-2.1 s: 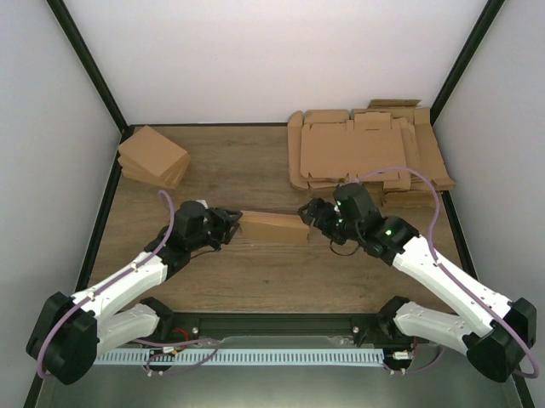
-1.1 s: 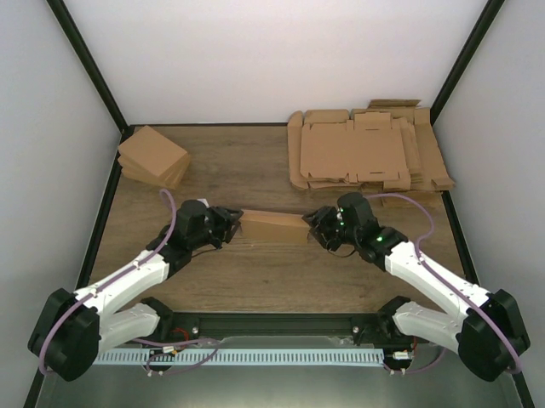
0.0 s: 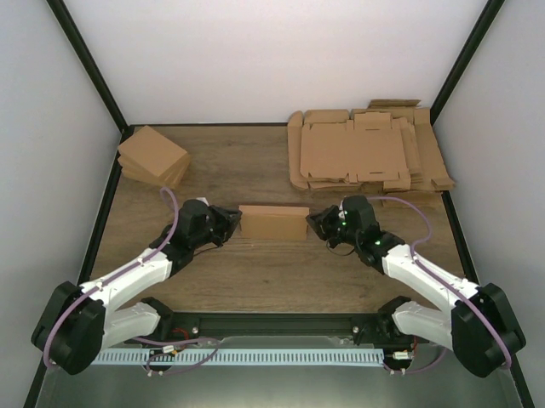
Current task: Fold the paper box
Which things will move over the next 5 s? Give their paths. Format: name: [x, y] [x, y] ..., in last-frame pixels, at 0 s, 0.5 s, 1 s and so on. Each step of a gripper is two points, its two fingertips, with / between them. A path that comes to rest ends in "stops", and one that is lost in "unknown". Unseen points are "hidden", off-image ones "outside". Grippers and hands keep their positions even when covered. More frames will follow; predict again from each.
robot's left gripper: [240, 217]/[241, 214] [235, 226]/[239, 214] [214, 217]/[230, 200] [234, 196]/[235, 196] [256, 203]/[256, 203] [259, 202]/[259, 202] [261, 206]/[261, 206] [260, 206]/[260, 206] [259, 211]/[259, 211] [260, 210]/[260, 210] [240, 215]/[257, 211]
robot's right gripper: [307, 218]/[308, 220] [311, 220]/[315, 225] [312, 207]/[321, 211] [305, 206]/[305, 206] [288, 212]/[288, 212] [279, 198]/[279, 198] [278, 207]/[278, 207] [278, 211]/[278, 211] [278, 211]/[278, 211] [282, 214]/[282, 214] [288, 230]/[288, 230]

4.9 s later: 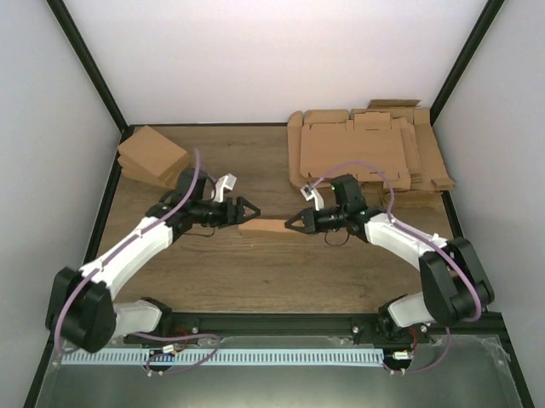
brown folded cardboard box: [272, 227] [279, 240] [279, 241] [276, 240] [278, 240] [282, 247] [280, 247] [280, 242] [275, 207] [271, 171] [259, 157]
robot's left gripper: [245, 216]/[260, 212] [229, 248]/[248, 238] [239, 254]/[250, 248] [243, 254]/[251, 250] [245, 257]/[251, 254] [247, 252]/[249, 251] [245, 254]/[246, 253] [245, 254]/[247, 253] [237, 231]/[252, 225] [241, 203]/[245, 187] [248, 183]/[248, 167]
robot's right gripper: [287, 226]/[287, 226] [297, 249]/[305, 250] [302, 236]/[315, 238] [299, 232]/[312, 234] [307, 227]/[320, 228] [305, 234]/[322, 237] [308, 236]/[320, 242] [308, 243]/[313, 247] [308, 231]/[312, 235] [307, 179]/[309, 184] [291, 164]/[293, 170]

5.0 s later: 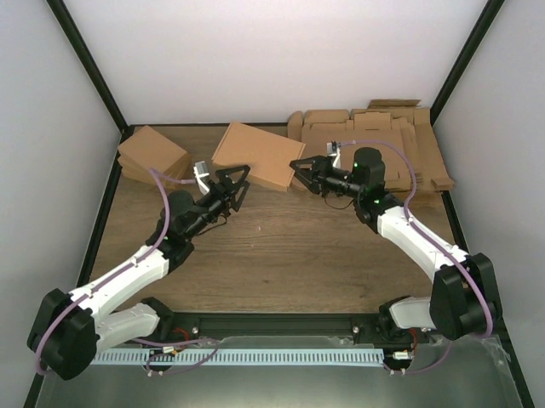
brown folded cardboard box: [258, 156] [257, 158] [256, 161] [254, 161] [248, 159] [195, 147] [149, 143] [145, 145] [148, 147] [145, 152] [145, 152]
robot's left gripper: [248, 182]/[248, 167] [248, 180]/[248, 167] [250, 181]/[250, 168] [250, 179]/[250, 171] [244, 177]/[245, 171] [195, 165]/[196, 158] [142, 154]/[145, 147] [137, 157]/[139, 150] [138, 156]/[140, 150] [130, 166]/[133, 154] [128, 168]/[132, 155]
robot's right gripper: [291, 164]/[293, 171] [289, 166]/[291, 173] [288, 168]/[290, 175] [287, 168]/[289, 176] [286, 166]/[290, 179] [287, 173]/[295, 183] [286, 188]/[296, 194] [286, 196]/[295, 200] stops

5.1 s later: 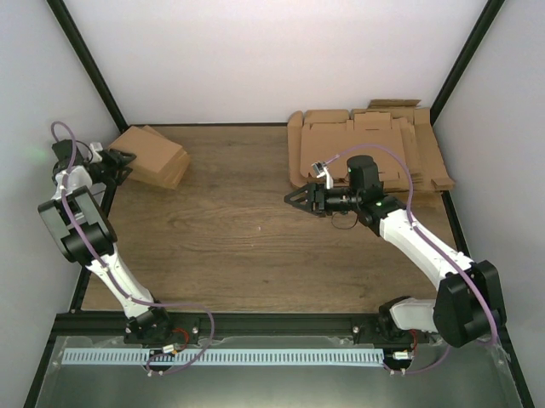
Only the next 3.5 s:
robot's left gripper: [129, 167]/[132, 155] [130, 165]/[134, 150] [125, 178]/[134, 154] [134, 183]/[151, 163] [168, 199]/[197, 195] [149, 191]/[181, 185] stops
robot's right gripper: [285, 199]/[293, 203] [285, 199]/[293, 204] [284, 198]/[295, 204] [295, 189]/[312, 188] [328, 206]/[358, 196] [355, 191]/[386, 188] [350, 194]/[380, 190] [352, 189]/[383, 186]

